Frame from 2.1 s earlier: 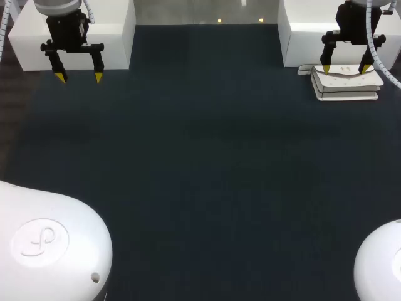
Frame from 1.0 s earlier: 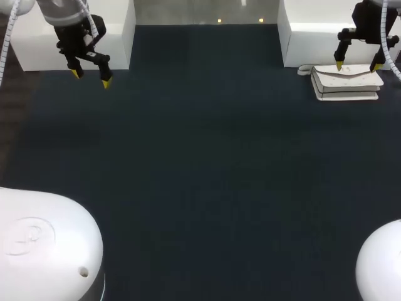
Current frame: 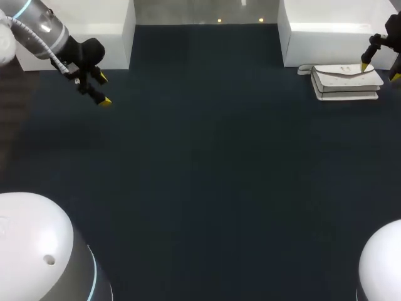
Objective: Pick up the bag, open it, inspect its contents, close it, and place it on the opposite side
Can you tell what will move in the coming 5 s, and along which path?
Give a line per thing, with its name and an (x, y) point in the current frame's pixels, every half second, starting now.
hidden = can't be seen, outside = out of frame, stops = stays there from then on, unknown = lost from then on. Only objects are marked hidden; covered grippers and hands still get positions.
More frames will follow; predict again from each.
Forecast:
white handbag: (346, 82) (346, 82) (346, 82) (346, 82) (346, 82) (346, 82) (345, 82) (341, 84) (326, 92) (317, 96) (315, 97)
robot's left gripper: (105, 90) (113, 93) (122, 90) stops
robot's right gripper: (379, 73) (383, 74) (387, 74) (391, 73) (386, 77) (383, 79) (379, 79) (373, 80) (357, 85) (348, 87) (348, 87)

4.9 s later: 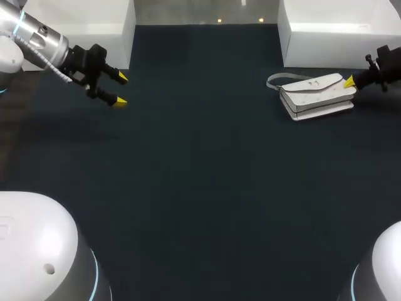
white handbag: (316, 96) (303, 102) (290, 115) (280, 119) (271, 123) (268, 125) (268, 125) (268, 125) (264, 125) (261, 125) (251, 126)
robot's right gripper: (348, 87) (334, 90) (321, 104) (314, 109) (303, 117) (299, 121) (305, 121) (305, 120) (301, 122) (294, 124) (291, 124)

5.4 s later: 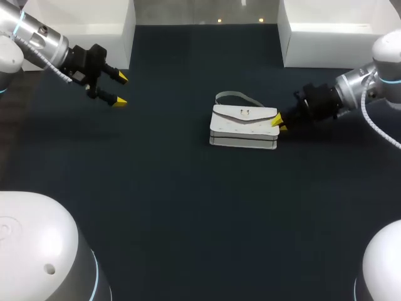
white handbag: (244, 126) (244, 126) (244, 126) (244, 126) (235, 126) (222, 123) (210, 119) (203, 117) (198, 117) stops
robot's right gripper: (277, 126) (280, 123) (279, 125) (278, 126) (272, 126) (253, 120) (243, 114) (235, 112) (230, 114) stops

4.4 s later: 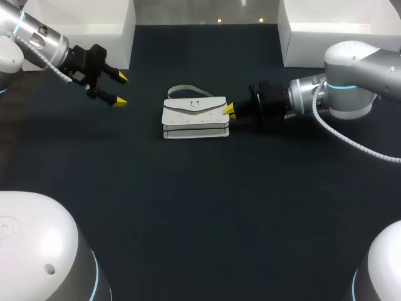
robot's left gripper: (122, 90) (122, 90) (122, 90) (122, 90) (124, 89) (132, 81) (138, 83) (144, 85) (150, 82) (156, 85) (161, 88)
robot's right gripper: (228, 114) (230, 113) (247, 110) (249, 107) (241, 106) (229, 109) (225, 114) (220, 120) (217, 122) (220, 123) (221, 121)

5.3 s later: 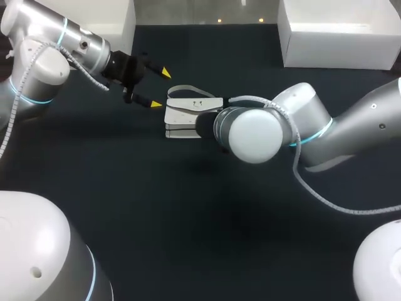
robot's left gripper: (162, 89) (161, 90) (161, 91) (166, 94) (169, 102) (175, 107) (179, 105) (179, 103) (178, 104) (178, 93) (173, 89)

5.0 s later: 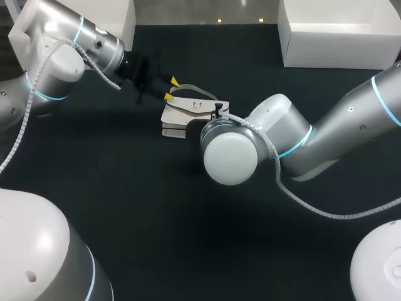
white handbag: (195, 119) (195, 119) (196, 118) (197, 117) (195, 115) (194, 114) (194, 116) (194, 115) (194, 114) (194, 111) (192, 106)
robot's left gripper: (173, 89) (173, 103) (178, 105) (184, 105) (184, 97) (179, 82) (179, 90) (184, 91) (188, 89) (188, 89) (185, 81)

